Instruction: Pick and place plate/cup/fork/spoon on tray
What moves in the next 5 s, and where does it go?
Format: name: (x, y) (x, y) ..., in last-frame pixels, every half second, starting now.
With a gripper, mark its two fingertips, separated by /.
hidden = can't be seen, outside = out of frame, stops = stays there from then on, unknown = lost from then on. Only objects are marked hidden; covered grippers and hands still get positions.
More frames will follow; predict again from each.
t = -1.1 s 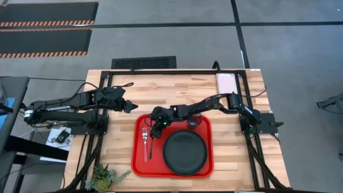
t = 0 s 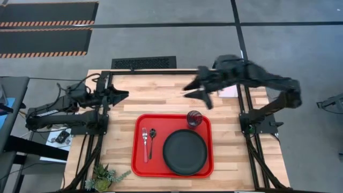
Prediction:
robot's left gripper: (129, 93)/(129, 95) (124, 94)/(123, 98) (116, 97)/(115, 100) (131, 107)/(129, 110) (133, 108)/(133, 111) (134, 106)/(134, 110) stops
robot's right gripper: (180, 98)/(179, 91) (203, 101)/(201, 95) (220, 102)/(217, 96) (216, 110)/(215, 105) (223, 107)/(221, 102) (216, 110)/(215, 104) (214, 112)/(214, 107) stops

